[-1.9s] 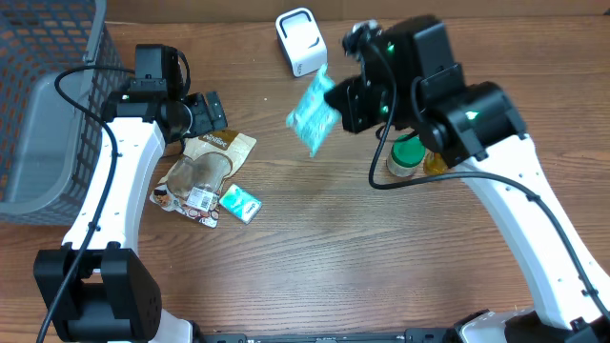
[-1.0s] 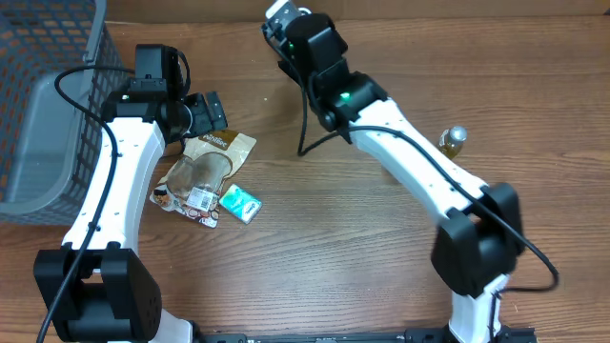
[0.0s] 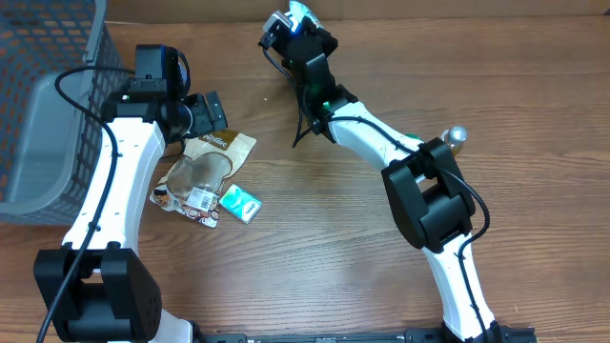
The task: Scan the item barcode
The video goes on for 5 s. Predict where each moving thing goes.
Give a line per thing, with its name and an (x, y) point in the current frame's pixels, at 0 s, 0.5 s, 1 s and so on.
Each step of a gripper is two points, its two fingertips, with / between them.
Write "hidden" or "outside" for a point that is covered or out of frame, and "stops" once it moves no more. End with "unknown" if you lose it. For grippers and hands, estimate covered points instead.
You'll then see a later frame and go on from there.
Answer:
teal wipes packet: (302, 24) (298, 30) (298, 31) hidden (321, 166) (326, 169) (334, 173) (340, 177) stops
robot's right gripper: (310, 27)/(310, 27) (303, 37)/(303, 37) (298, 40)/(298, 40) (308, 41)/(308, 41) (327, 128)/(327, 128) (339, 155)/(339, 155) (335, 146)/(352, 139) (314, 145)/(325, 144) (302, 165)/(302, 165) (321, 182)/(321, 182) (329, 186)/(329, 186)

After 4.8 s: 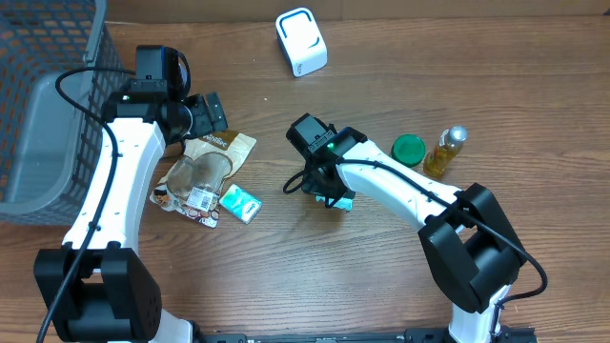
teal wipes packet: (338, 179) (349, 177) (360, 174) (359, 176) (361, 177) (361, 177) (361, 177) (364, 176) (367, 173) stops
robot's right gripper: (327, 188)/(327, 188) (332, 190)/(332, 190) (356, 184)/(356, 185) (342, 181)/(342, 181) (307, 185)/(310, 185) (307, 182)/(312, 182) (310, 188)/(316, 188) (326, 187)/(330, 188) (347, 192)/(351, 193) (308, 183)/(321, 184) (262, 196)/(278, 193)

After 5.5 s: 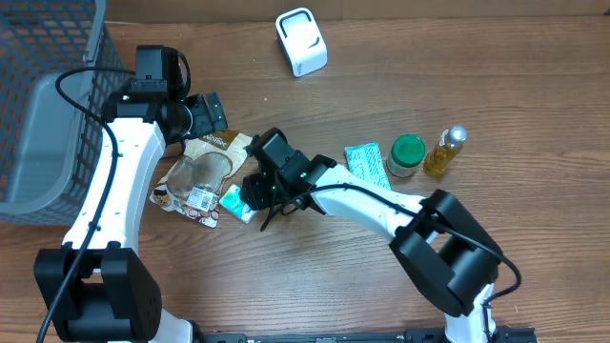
small teal tissue pack: (240, 203) (237, 206) (237, 207) hidden hidden (288, 184) (288, 185) (298, 181) (324, 171) (334, 171) (342, 170)
robot's right gripper: (247, 196)/(263, 191) (246, 207)/(262, 201) (251, 206)/(254, 205) (290, 191)/(290, 191) (297, 180)/(313, 177) (291, 187)/(306, 186) (292, 193)/(301, 192) (318, 183)/(318, 183) (337, 178)/(338, 178) (342, 182)/(342, 182) (355, 178)/(355, 177)

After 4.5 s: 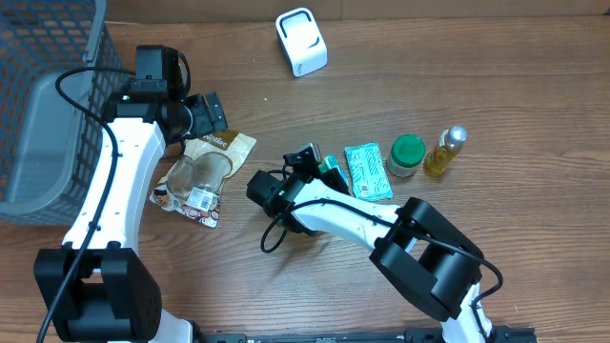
small teal tissue pack: (334, 171) (342, 170) (345, 170) hidden (345, 176) stops
robot's right gripper: (342, 182)/(342, 182) (355, 178)/(355, 177) (351, 182)/(360, 178) (339, 179)/(355, 174) (342, 171)/(368, 167) (332, 181)/(358, 178) (328, 179)/(351, 177) (328, 173)/(351, 171) (316, 170)/(357, 167) stops

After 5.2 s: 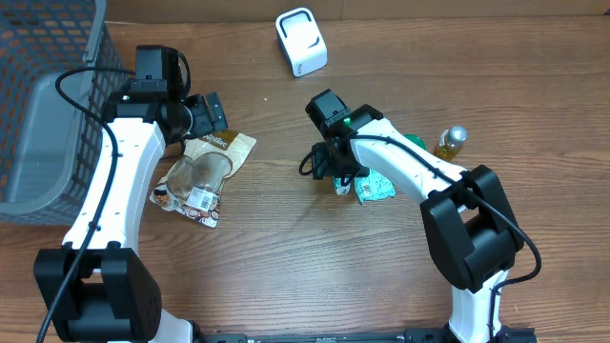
robot's right gripper: (323, 172)/(350, 170) (323, 172)/(350, 170) (331, 171)/(345, 170) (334, 171)/(343, 170) (328, 174)/(353, 172) (329, 174)/(353, 172) (313, 143)/(344, 141) (283, 159)/(303, 159) (282, 169)/(294, 168) (268, 171)/(310, 168) (268, 170)/(309, 167)

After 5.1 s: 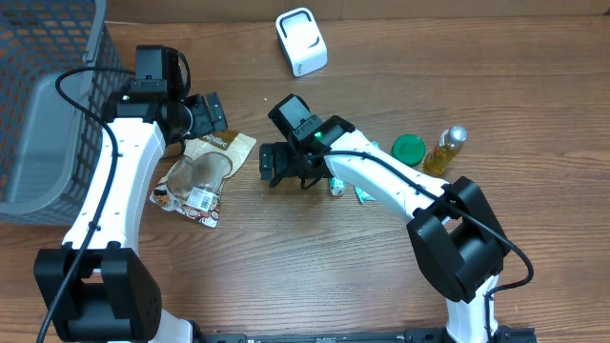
beige and brown snack pouch: (202, 175) (202, 175) (202, 175) (202, 175) (202, 175) (202, 175) (202, 175) (206, 177) (214, 181) (221, 192) (223, 194)
robot's left gripper: (175, 133)/(219, 118) (175, 133)/(219, 118) (175, 133)/(219, 118) (175, 133)/(219, 118) (175, 133)/(219, 117) (175, 133)/(219, 118) (180, 137)/(181, 137) (172, 148)/(172, 148) (189, 161)/(189, 161) (221, 163)/(221, 163) (173, 162)/(173, 162)
robot's right gripper: (268, 170)/(309, 168) (265, 167)/(307, 164) (265, 166)/(306, 163) (265, 165)/(306, 163) (290, 152)/(330, 155) stops

